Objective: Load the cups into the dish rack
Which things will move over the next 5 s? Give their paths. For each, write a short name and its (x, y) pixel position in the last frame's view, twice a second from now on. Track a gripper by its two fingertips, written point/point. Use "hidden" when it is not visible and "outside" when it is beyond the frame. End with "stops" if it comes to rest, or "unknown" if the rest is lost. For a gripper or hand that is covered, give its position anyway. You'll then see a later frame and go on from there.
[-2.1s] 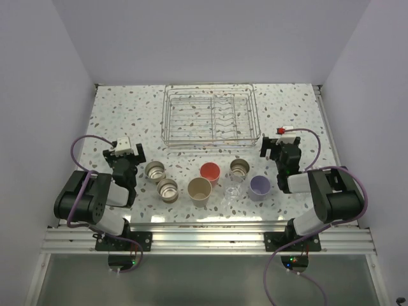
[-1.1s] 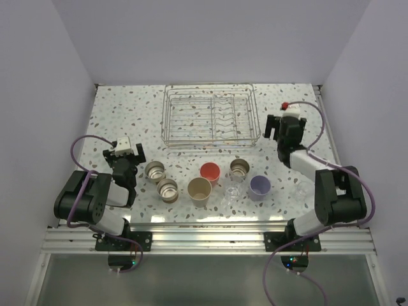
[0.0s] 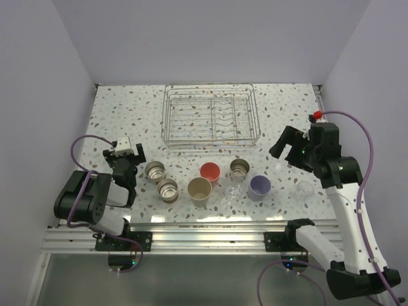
lavender plastic cup: (259, 188) (259, 188) (259, 188) (259, 188) (259, 188) (262, 172) (271, 128) (243, 81) (220, 60) (207, 70) (209, 73)
robot's left gripper: (115, 149)/(137, 145) (115, 149)/(137, 145) (104, 114)/(127, 106) (115, 132)/(137, 125) (119, 135)/(141, 127) (118, 133)/(141, 126) (117, 96)/(140, 89) (175, 61)/(181, 59) (206, 71)/(204, 73) (205, 68)/(203, 71) (203, 67)/(203, 68)
robot's right gripper: (271, 150)/(293, 159) (265, 159)/(286, 168) (265, 158)/(286, 166) (269, 177)/(289, 185) (262, 185)/(276, 188) (270, 186)/(270, 186) (283, 134)/(284, 134) (246, 76)/(246, 76) (230, 70)/(230, 70) (218, 79)/(218, 80) (218, 82)/(218, 82)

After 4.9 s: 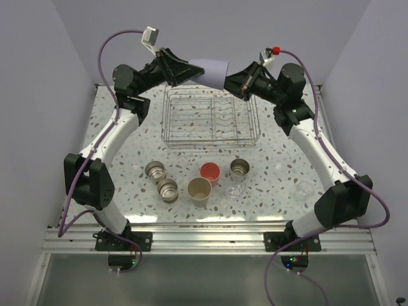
lavender plastic cup: (208, 73) (209, 73) (197, 63) (181, 99) (178, 101) stops
robot's left gripper: (203, 67)/(203, 68) (202, 68)/(205, 69) (186, 58)/(198, 59) (172, 93)/(186, 94) (169, 96)/(182, 97) (167, 96)/(185, 97) (163, 81)/(184, 80) (146, 109)/(162, 100) (140, 114)/(160, 109) (139, 121)/(159, 117) (141, 123)/(162, 120)
robot's right gripper: (218, 82)/(218, 82) (224, 86)/(228, 96) (242, 105)/(254, 116) (253, 126)/(269, 135) (256, 132)/(273, 140) (257, 133)/(274, 141) (255, 133)/(272, 140) (222, 150)/(239, 150) (211, 171)/(226, 168) (207, 185)/(219, 181) (209, 190)/(212, 190)

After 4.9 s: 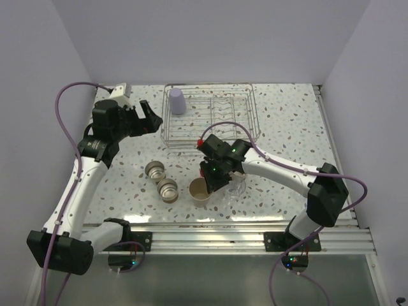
tall beige cup: (201, 192) (197, 192) (188, 145) (197, 99) (195, 85) (193, 70) (186, 72) (182, 81) (181, 80) (181, 78) (180, 72)
robot's left gripper: (141, 123)/(161, 120) (139, 125)/(160, 122) (135, 108)/(158, 105) (157, 98)/(174, 99) (174, 91)/(180, 95) (176, 88)/(176, 93) (176, 79)/(175, 82) (175, 72)/(175, 73) (174, 72)/(174, 72) (176, 71)/(176, 70) (166, 60)/(179, 58)
robot's right gripper: (209, 191)/(213, 190) (208, 186)/(208, 186) (200, 142)/(201, 142) (209, 99)/(209, 99) (207, 80)/(207, 80) (206, 70)/(206, 70) (200, 82)/(200, 83) (196, 90)/(196, 91) (195, 90)/(195, 90) (194, 91)/(195, 95) (219, 105)/(229, 112)

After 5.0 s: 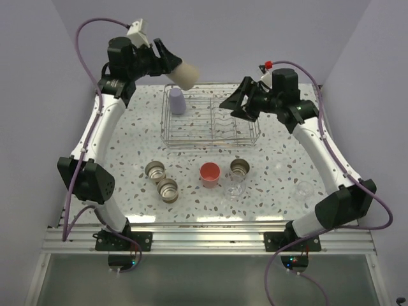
tall beige cup: (180, 72) (185, 110) (180, 114) (179, 113) stops
coral red cup: (210, 175) (210, 175) (210, 175) (210, 175) (210, 175) (210, 175) (210, 175) (208, 176) (210, 174) (207, 124) (195, 83)
robot's left gripper: (168, 62)/(181, 61) (176, 99)/(192, 100) (171, 104)/(186, 105) (168, 105)/(183, 105) (166, 103)/(186, 104) (165, 90)/(187, 88) (159, 92)/(180, 86) (156, 93)/(177, 88) (157, 99)/(177, 94) (136, 91)/(160, 88) (153, 77)/(166, 76)
robot's right gripper: (220, 106)/(231, 113) (236, 131)/(249, 135) (238, 135)/(253, 139) (241, 138)/(257, 141) (239, 138)/(258, 142) (232, 149)/(252, 151) (213, 159)/(230, 159) (208, 171)/(219, 170) (220, 175)/(221, 174) (210, 128)/(211, 128) (205, 89)/(205, 90)

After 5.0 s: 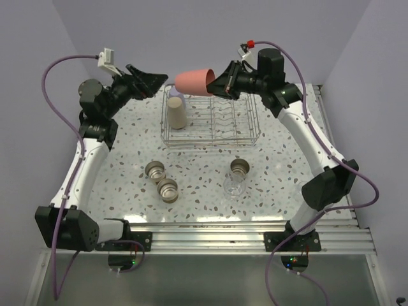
coral red cup: (194, 83) (191, 76) (184, 81) (184, 89) (184, 92) (183, 100) (182, 122) (181, 127) (178, 129) stops
robot's left gripper: (153, 77)/(166, 76) (171, 83)/(172, 86) (186, 87)/(184, 90) (183, 87)/(180, 89) (183, 87)/(183, 88) (177, 103)/(189, 104) (173, 118)/(188, 119) (170, 123)/(186, 125) (169, 126)/(184, 129) (168, 126)/(185, 129) (163, 121)/(183, 124)
robot's right gripper: (205, 89)/(205, 90) (201, 83)/(201, 84) (192, 90)/(192, 90) (192, 96)/(193, 97) (193, 101)/(200, 109) (213, 125)/(229, 130) (218, 134)/(235, 138) (219, 135)/(237, 139) (220, 135)/(238, 139) (220, 136)/(238, 140) (226, 144)/(244, 147)

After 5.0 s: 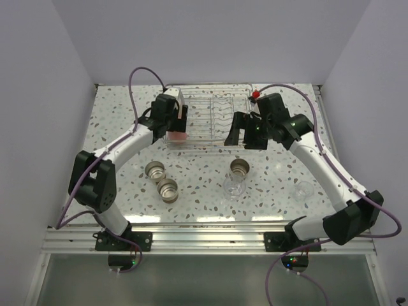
cream steel cup with brown band: (239, 170) (239, 170) (239, 169) (243, 164) (235, 117) (215, 78) (204, 75) (198, 80) stops
robot's left gripper: (163, 121)/(183, 124) (151, 101)/(174, 102) (144, 109)/(167, 108) (141, 109)/(165, 109) (170, 85)/(191, 89) (188, 79)/(189, 85) (190, 79)/(191, 84) (191, 75)/(190, 80) (191, 76)/(190, 79) (193, 77)/(192, 80) (184, 68)/(192, 70)
robot's right gripper: (226, 144)/(245, 147) (228, 162)/(244, 164) (228, 171)/(237, 171) (235, 164)/(236, 164) (231, 112)/(232, 112) (216, 75)/(216, 75) (208, 72)/(208, 73) (203, 78)/(203, 78) (201, 79)/(201, 80) (201, 86)/(206, 91) (224, 98)/(239, 104)

